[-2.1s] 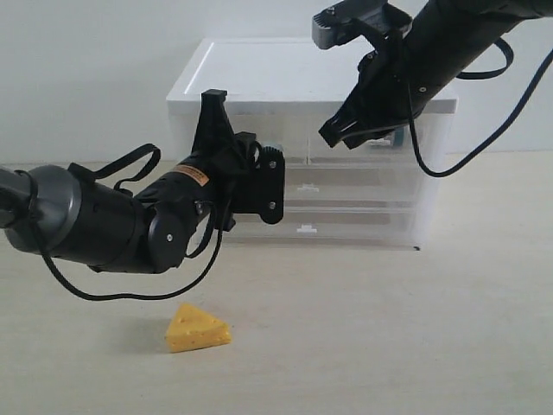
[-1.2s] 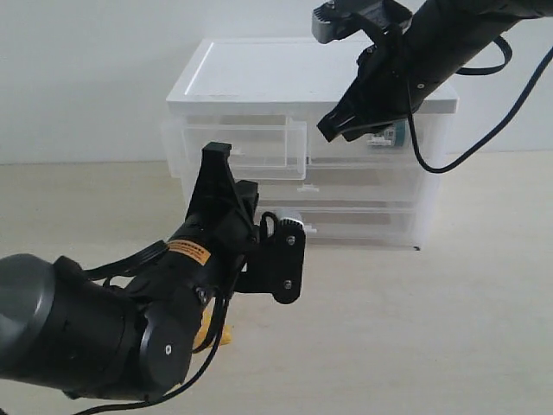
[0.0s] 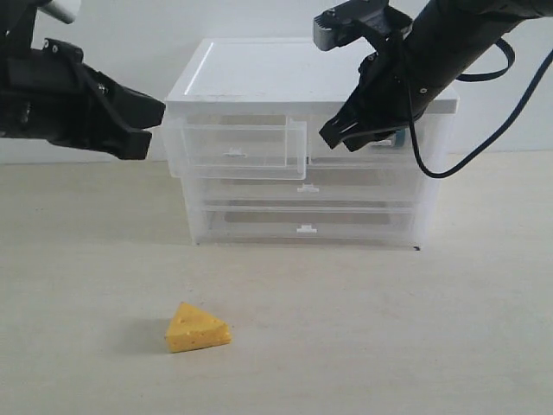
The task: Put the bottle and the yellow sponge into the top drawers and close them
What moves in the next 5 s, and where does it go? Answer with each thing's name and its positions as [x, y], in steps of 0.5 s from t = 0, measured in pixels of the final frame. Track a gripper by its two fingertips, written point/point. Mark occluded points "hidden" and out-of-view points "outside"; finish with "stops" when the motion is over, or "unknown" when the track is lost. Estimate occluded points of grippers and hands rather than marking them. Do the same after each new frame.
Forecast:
small clear plastic drawer: [238, 145] [238, 145] [238, 145] [238, 145] [237, 149] [232, 157] [234, 164] [244, 168] [247, 178] [252, 187] [252, 208]
robot's left gripper: [157, 111]/[161, 113] [179, 116]/[180, 119] [189, 109]/[183, 150] [213, 124]/[204, 166] [212, 137]/[210, 144] [205, 142]/[204, 147] [204, 154]/[203, 158] [216, 154]/[215, 159] [221, 169]/[221, 174] [222, 183]/[222, 188] [222, 206]/[222, 211]
robot's right gripper: [348, 144]/[348, 144] [348, 144]/[348, 144] [349, 145]/[349, 145] [349, 145]/[349, 145] [349, 145]/[349, 145] [348, 144]/[348, 144] [340, 133]/[340, 133] [328, 145]/[328, 145] [327, 143]/[327, 143] [329, 146]/[329, 146] [330, 149]/[330, 149]

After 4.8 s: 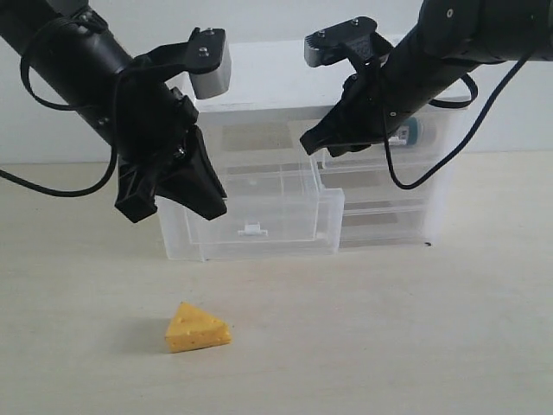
small clear plastic drawer: [251, 201] [253, 219] [253, 219] [253, 219] [253, 219] [253, 219] [254, 219] [260, 218] stops
robot's left gripper: [223, 208]/[223, 213] [225, 191]/[222, 236] [185, 135]/[189, 187] [91, 256]/[91, 321] [150, 327]/[134, 410] [171, 309]/[172, 396] [194, 301]/[199, 382] [202, 270]/[209, 352] [154, 279]/[171, 353] [173, 306]/[188, 376] [181, 296]/[198, 361]
robot's right gripper: [330, 149]/[330, 149] [330, 149]/[330, 149] [331, 153]/[331, 153] [335, 146]/[335, 146] [340, 165]/[340, 165] [341, 168]/[341, 168] stops

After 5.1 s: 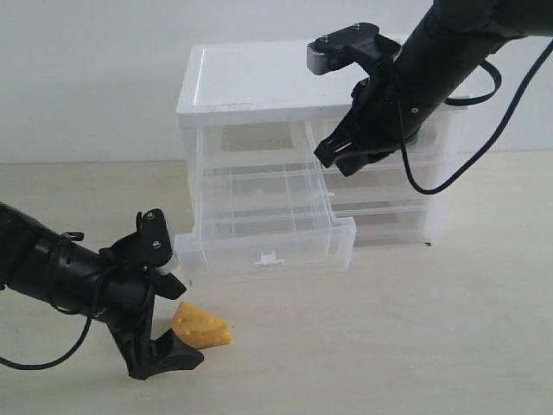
yellow wedge sponge: [196, 329] [199, 330] [166, 322] [114, 254] [135, 172] [224, 168] [261, 169] [267, 204] [269, 248] stops
robot's left gripper: [185, 297]/[202, 360] [193, 318]/[201, 352] [176, 299]/[181, 336] [98, 264]/[108, 300] [108, 125]/[130, 149] [204, 145]/[225, 173] [253, 159]/[276, 185] [242, 146]/[275, 183] [196, 216]/[197, 219] [226, 274]/[221, 317] [226, 210]/[227, 276]

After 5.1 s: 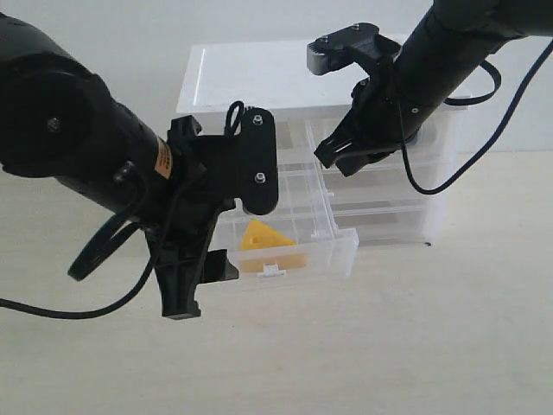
yellow wedge sponge: [269, 248] [268, 248] [265, 239] [261, 225] [253, 213] [244, 215] [244, 213] [244, 208] [245, 203] stops
small clear plastic drawer: [267, 227] [265, 227] [259, 220] [253, 209] [246, 198] [239, 200] [238, 198] [239, 194] stops
white plastic drawer cabinet: [318, 146] [318, 146] [316, 144] [313, 141] [309, 138] stops
robot's left gripper: [229, 212]/[231, 276] [224, 215]/[230, 271] [227, 253]/[227, 262] [233, 229]/[234, 234] [213, 220]/[214, 226] [199, 223]/[198, 229] [204, 214]/[204, 219] [209, 199]/[209, 205] [205, 200]/[205, 207] [214, 163]/[219, 208] [200, 146]/[207, 199]

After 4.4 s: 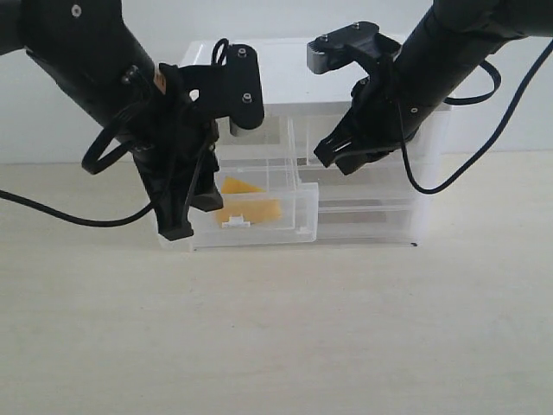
yellow wedge sponge: [245, 203] [245, 203] [245, 203] [245, 203] [244, 183] [244, 162] [244, 142] [247, 133] stops
small clear plastic drawer: [239, 193] [239, 193] [239, 193] [239, 193] [238, 176] [238, 159] [239, 142] [242, 135] stops
robot's left gripper: [213, 174]/[216, 208] [206, 147]/[213, 199] [150, 234]/[151, 243] [215, 263]/[217, 266] [215, 211]/[217, 214] [220, 181]/[222, 184] [211, 141]/[213, 143] [219, 144]/[221, 147] [154, 156]/[156, 158] [14, 177]/[17, 179] outside
robot's right gripper: [341, 168]/[341, 168] [341, 168]/[341, 168] [341, 168]/[341, 168] [341, 168]/[341, 168] [341, 168]/[341, 168] [341, 168]/[341, 168] [341, 168]/[341, 168] [341, 168]/[341, 168] [404, 149]/[404, 149] outside outside

